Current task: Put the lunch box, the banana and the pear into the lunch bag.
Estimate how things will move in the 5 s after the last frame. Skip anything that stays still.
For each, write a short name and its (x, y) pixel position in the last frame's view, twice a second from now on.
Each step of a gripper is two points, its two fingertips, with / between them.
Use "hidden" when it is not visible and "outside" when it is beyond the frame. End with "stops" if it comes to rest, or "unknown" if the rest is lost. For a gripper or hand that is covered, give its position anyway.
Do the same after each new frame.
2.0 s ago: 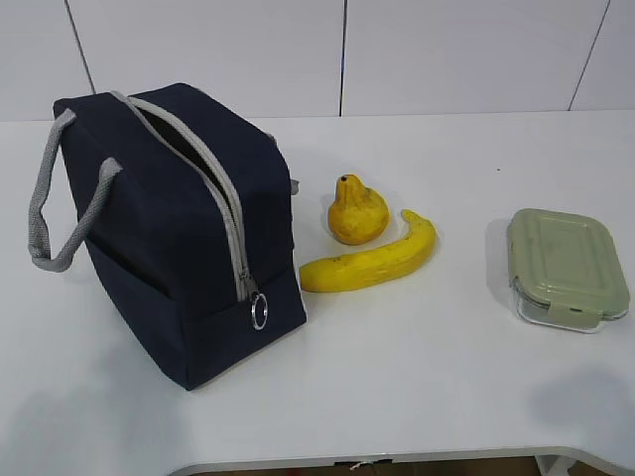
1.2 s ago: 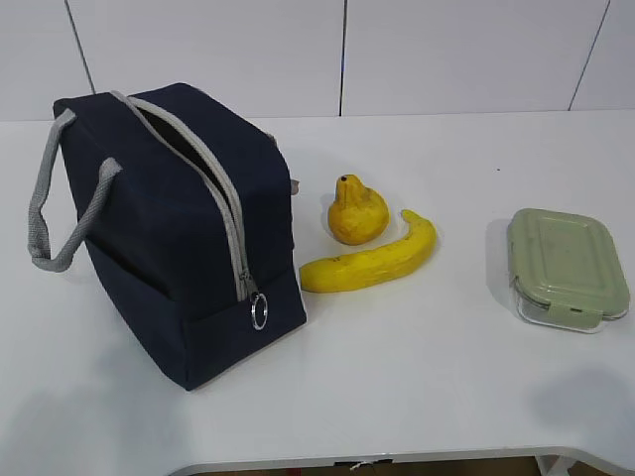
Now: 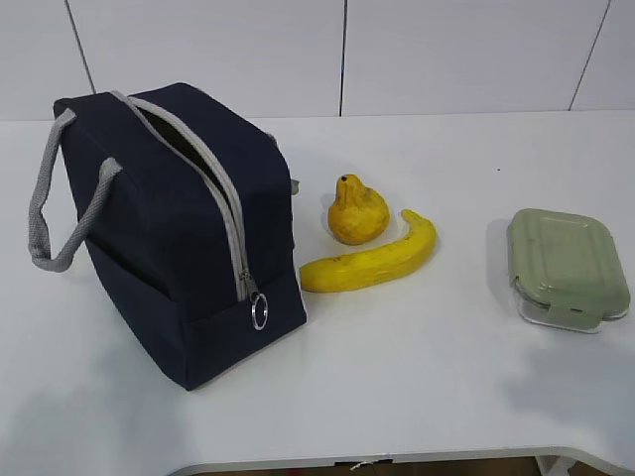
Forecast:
robot's right gripper: outside outside outside outside outside outside outside (625, 235)/outside (624, 229)/outside (615, 244)/(627, 278) (615, 244)/(626, 279)

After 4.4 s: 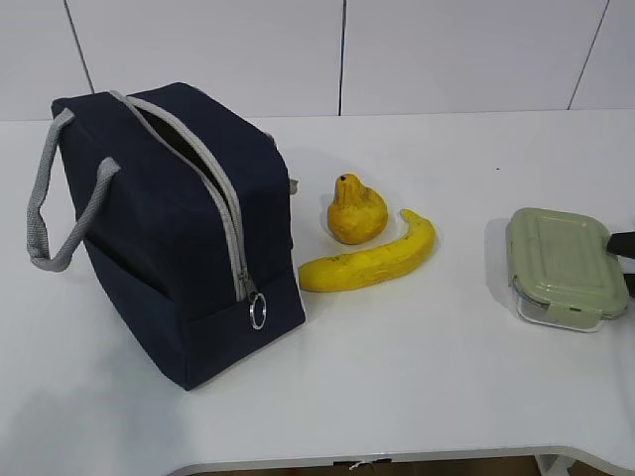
green-lidded glass lunch box: (568, 269) (567, 269) (567, 268) (566, 268) (565, 268) (564, 267) (563, 267) (564, 265) (567, 263) (571, 260) (573, 257)
robot's right gripper: (616, 243)/(627, 277) (615, 244)/(626, 279) (611, 244)/(622, 279) (599, 244)/(610, 279) (592, 244)/(603, 278) (593, 246)/(602, 276) (594, 249)/(602, 274) (594, 249)/(602, 273) (596, 245)/(602, 271) (602, 240)/(609, 266) (604, 236)/(612, 263)

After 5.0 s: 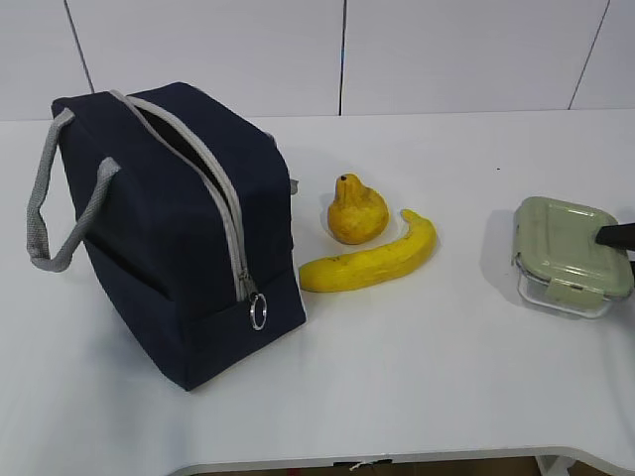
green-lidded glass lunch box: (573, 257) (579, 241) (561, 237) (550, 225) (565, 182) (529, 133) (445, 103) (352, 83) (259, 63) (234, 95) (215, 132)
navy lunch bag with grey handles: (184, 233) (184, 233) (184, 233) (184, 233) (183, 233) (181, 232) (183, 233) (185, 234) (188, 236) (192, 238) (195, 241)
robot's left gripper: outside outside outside (68, 207)/(103, 189) (102, 174)/(136, 154) (115, 173)/(135, 160) (133, 160)/(134, 159) (135, 162)/(136, 161) (136, 164)/(137, 163) stops
robot's right gripper: (604, 236)/(612, 263) (611, 220)/(620, 247) (609, 216)/(617, 244) (579, 205)/(588, 231) (593, 166)/(603, 192) (554, 111)/(564, 138) (491, 53)/(502, 80) (383, 9)/(402, 37) (286, 14)/(312, 40) (246, 15)/(278, 35) (214, 87)/(248, 85)

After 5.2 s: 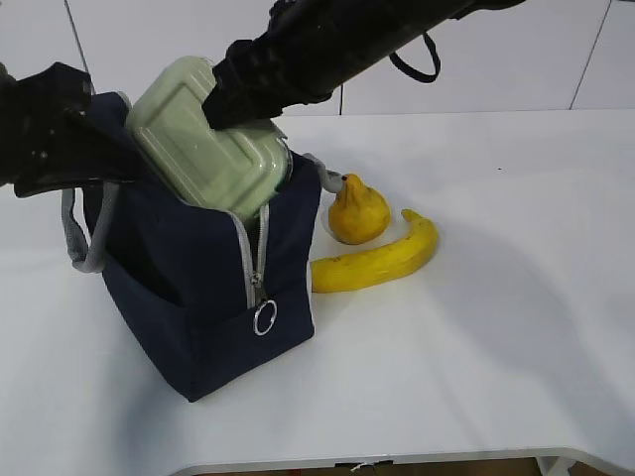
green-lidded glass lunch box: (208, 144) (206, 182) (206, 212) (206, 227) (206, 240) (206, 248) stops
robot's left gripper: (137, 168)/(139, 167) (137, 167)/(138, 166) (137, 167)/(138, 166) (142, 179)/(143, 178) (144, 192)/(145, 191) (147, 201)/(148, 200) stops
robot's right gripper: (218, 111)/(251, 101) (181, 174)/(206, 149) (190, 218)/(212, 191) (192, 230)/(213, 203) (195, 246)/(215, 219) (194, 252)/(217, 223) (190, 252)/(217, 217) (203, 172)/(230, 134) (267, 117)/(298, 79) (345, 116)/(375, 74) (408, 80)/(435, 55)

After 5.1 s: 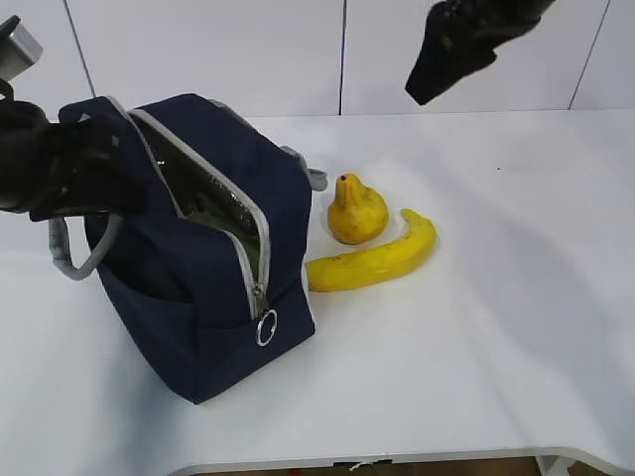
robot's right gripper: (416, 91)/(442, 68) (436, 194)/(452, 166) (432, 212)/(421, 169) (429, 221)/(408, 177) (415, 235)/(394, 194) (415, 242)/(394, 202) (413, 260)/(391, 221) (409, 272)/(387, 234) (407, 280)/(386, 242) (404, 275)/(385, 237) (402, 270)/(387, 242)

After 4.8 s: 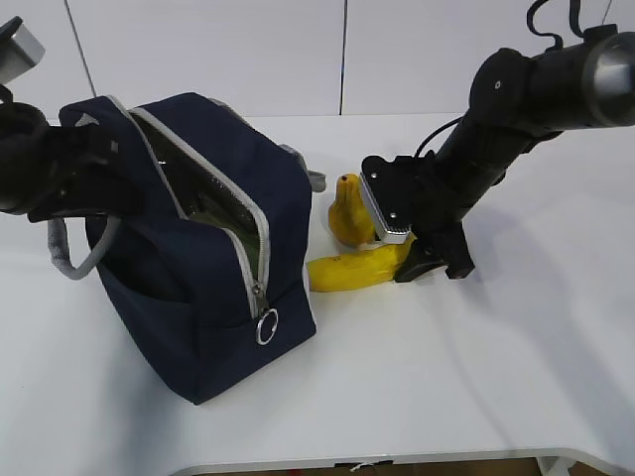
yellow banana: (374, 261) (376, 258) (383, 252) (408, 187) (353, 119) (298, 51) (267, 69) (241, 54) (228, 51) (215, 56) (207, 105)
robot's left gripper: (142, 205)/(143, 204) (142, 205)/(143, 204) (145, 200)/(146, 200) (148, 194)/(149, 193) (151, 185)/(153, 185) (152, 182)/(153, 182) (152, 182)/(153, 181) (152, 181)/(153, 181) (152, 181)/(153, 181) (155, 177)/(156, 176) (163, 159)/(164, 158)
robot's right gripper: (404, 275)/(385, 238) (400, 268)/(388, 245) (421, 260)/(408, 237) (460, 200)/(444, 174) (394, 145)/(394, 117) (287, 38)/(297, 26) (262, 63)/(277, 53) (218, 50)/(246, 46) (178, 111)/(206, 103) (187, 22)/(223, 24) (172, 92)/(210, 94)

